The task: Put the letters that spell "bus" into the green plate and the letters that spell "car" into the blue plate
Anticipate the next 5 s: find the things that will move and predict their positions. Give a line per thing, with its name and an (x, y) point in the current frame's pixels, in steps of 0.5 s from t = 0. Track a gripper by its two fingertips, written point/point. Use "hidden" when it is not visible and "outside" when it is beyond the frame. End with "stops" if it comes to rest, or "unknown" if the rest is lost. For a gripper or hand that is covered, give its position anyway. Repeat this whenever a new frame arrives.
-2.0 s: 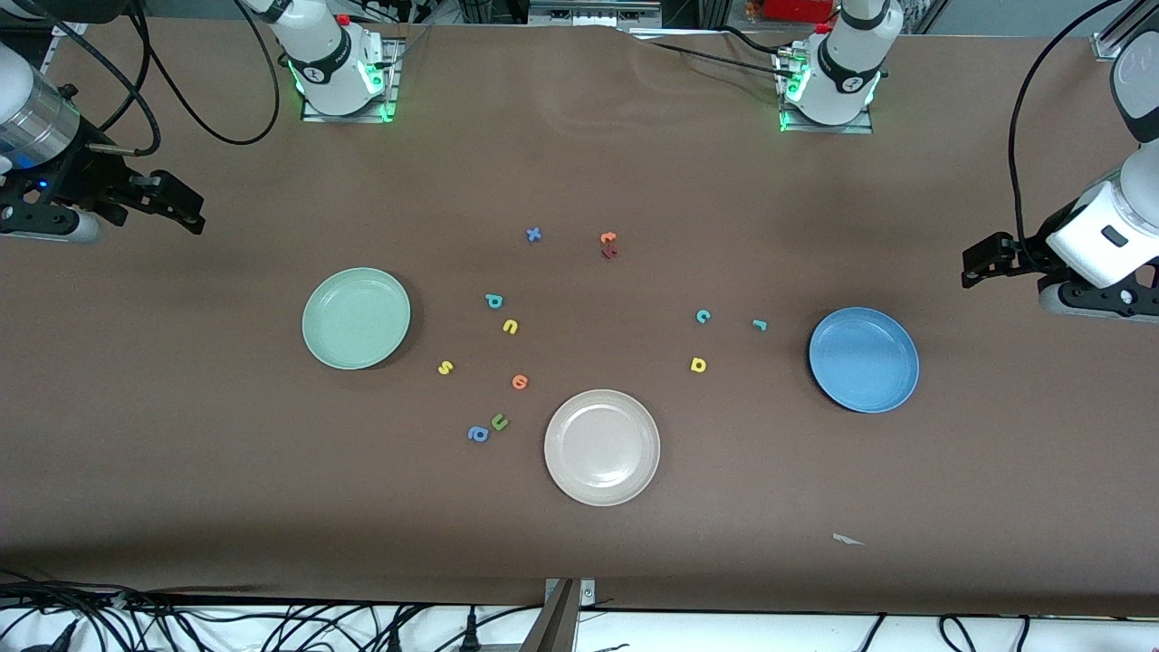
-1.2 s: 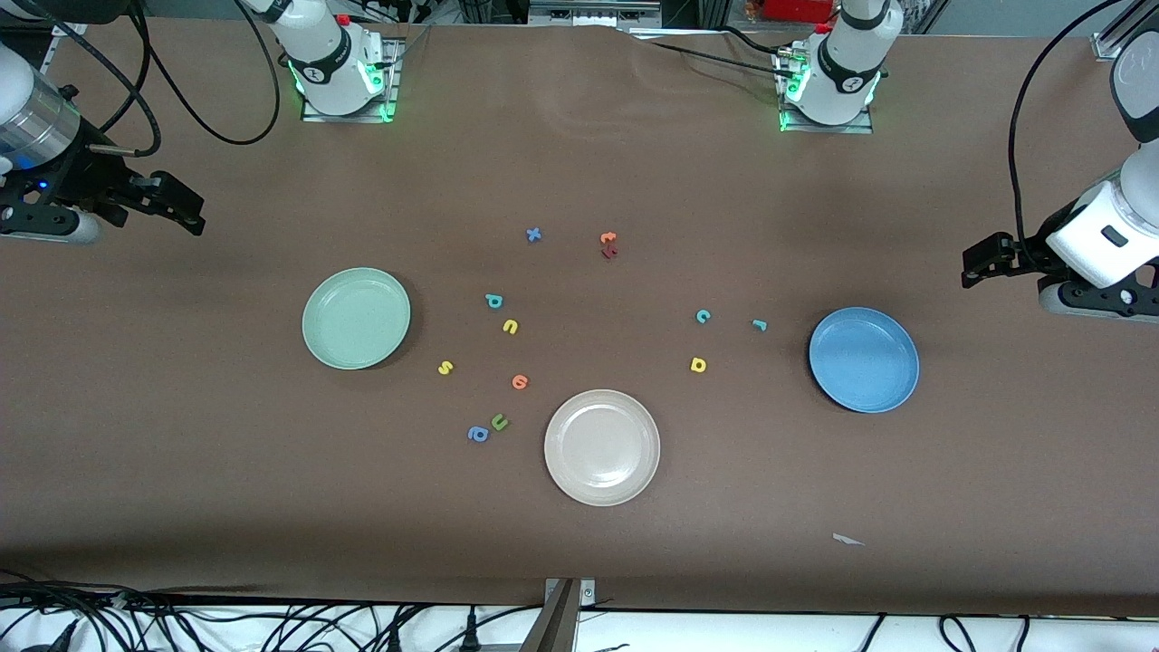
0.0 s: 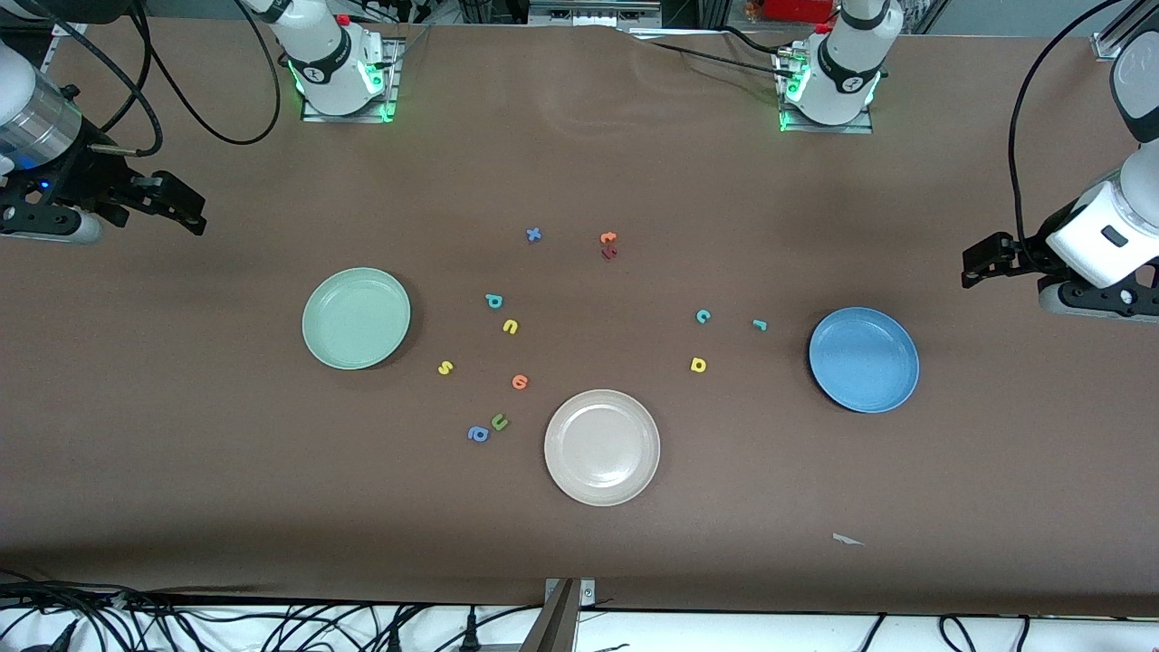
robot's left gripper: (966, 280)/(1036, 288) (966, 280)/(1036, 288) (966, 280)/(1036, 288) (966, 280)/(1036, 288) (966, 280)/(1036, 288) (966, 280)/(1036, 288) (966, 280)/(1036, 288) (966, 280)/(1036, 288) (923, 296)/(990, 304) (756, 354)/(810, 358) (688, 370)/(738, 375)
robot's right gripper: (134, 223)/(203, 230) (134, 223)/(203, 230) (134, 223)/(203, 230) (135, 223)/(204, 230) (135, 223)/(204, 230) (135, 223)/(204, 230) (135, 223)/(204, 230) (135, 223)/(204, 230) (156, 224)/(224, 229) (266, 266)/(329, 266) (360, 336)/(410, 346)

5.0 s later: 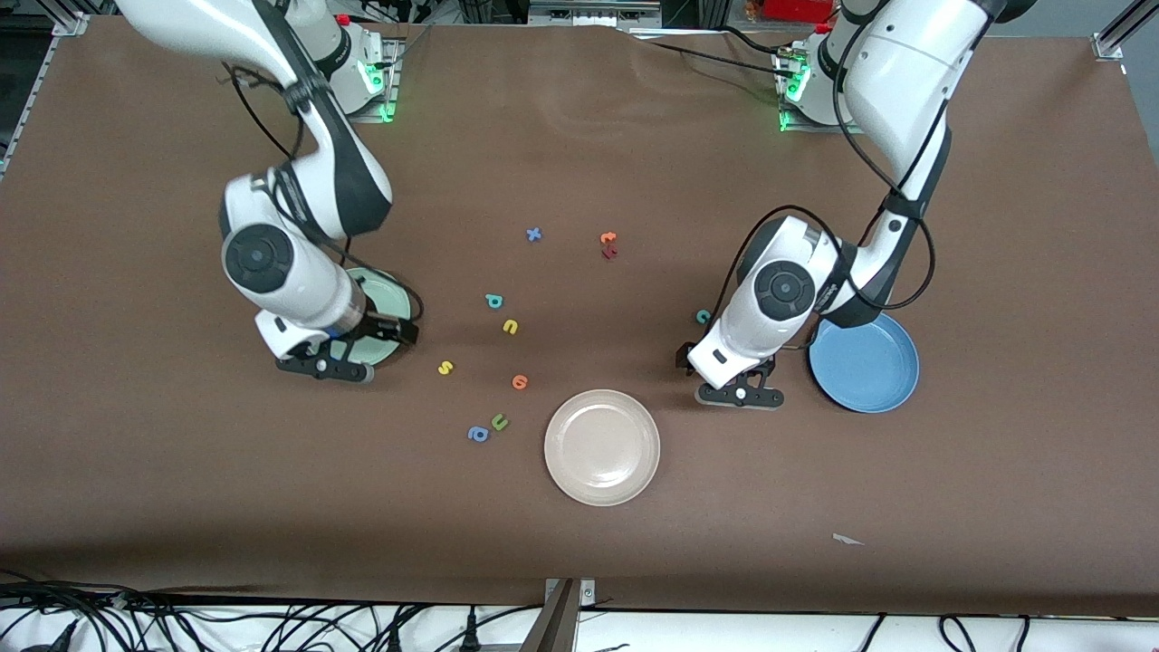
yellow letter s: (446, 368) hidden hidden hidden hidden hidden hidden (359, 321) stops
robot's left gripper: (690, 369)/(740, 373) (685, 372)/(731, 376) (681, 366)/(716, 370) (687, 365)/(711, 368) (691, 365)/(705, 367) (744, 369)/(759, 371) (851, 364)/(867, 371) (801, 354)/(847, 366) (767, 348)/(816, 347) (754, 339)/(796, 326) (737, 332)/(772, 317)
robot's right gripper: (355, 331)/(406, 339) (425, 350)/(455, 372) (437, 357)/(457, 372) (442, 365)/(451, 372) (390, 360)/(400, 366) (350, 323)/(360, 328) (334, 304)/(373, 321) (425, 288)/(461, 313) (483, 285)/(509, 305) stops

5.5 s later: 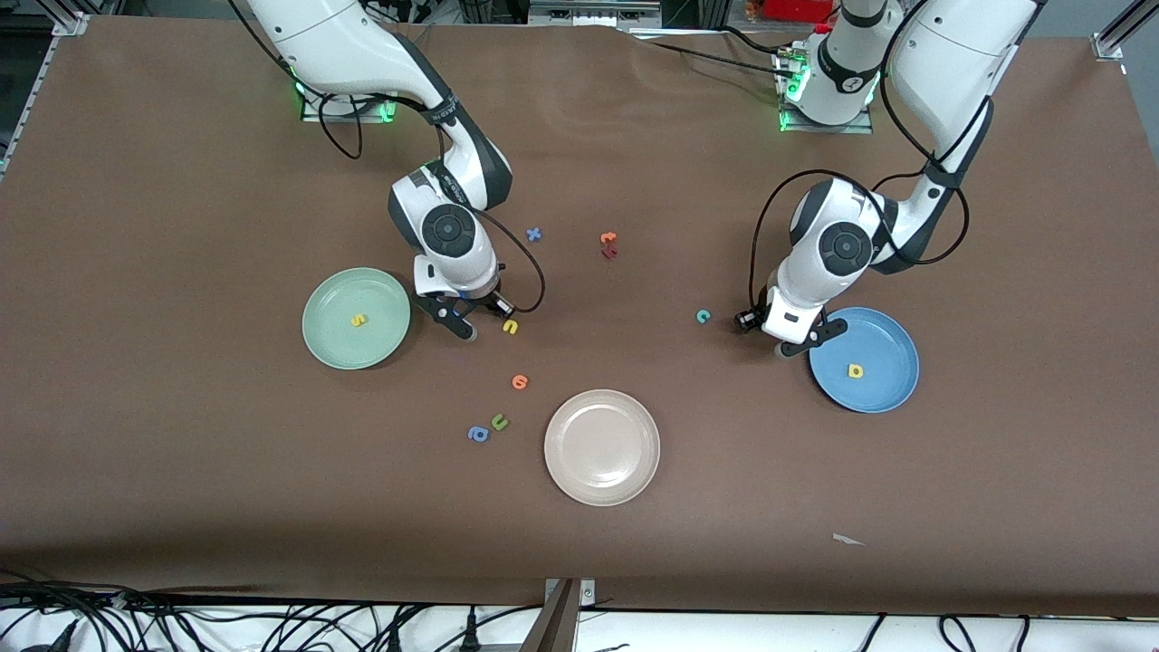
robot's left gripper: (742, 327)/(765, 317) (749, 324)/(759, 320) (753, 327)/(758, 325) (792, 338)/(797, 336) (859, 350)/(872, 353) (753, 348)/(800, 348) (691, 328)/(736, 325) (690, 320)/(726, 316) (690, 318)/(711, 315) (696, 320)/(709, 318) (785, 341)/(800, 342)
robot's right gripper: (483, 300)/(499, 311) (482, 301)/(496, 312) (414, 313)/(431, 322) (355, 307)/(383, 320) (422, 301)/(452, 319) (494, 318)/(522, 334) (505, 325)/(529, 336) (505, 330)/(517, 334) (401, 325)/(414, 328) (349, 303)/(384, 310) (311, 307)/(366, 318)

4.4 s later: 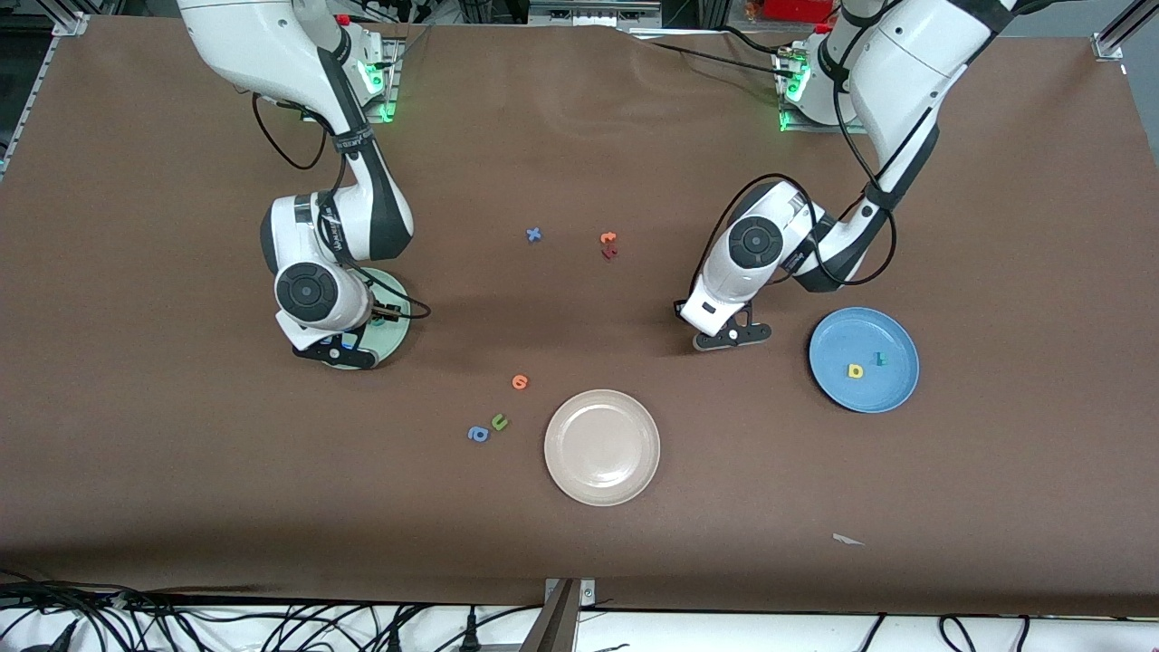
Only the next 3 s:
robot's left gripper: (694, 318)/(707, 316) (749, 336)/(764, 335) (853, 352)/(871, 356) (857, 371)/(911, 377) (937, 338)/(1001, 339) (1010, 278)/(1083, 283) (1026, 266)/(1101, 270)
robot's right gripper: (357, 307)/(382, 312) (327, 307)/(379, 317) (271, 286)/(333, 298) (127, 229)/(199, 233) (149, 246)/(216, 248) (139, 234)/(205, 238) (138, 230)/(204, 234)

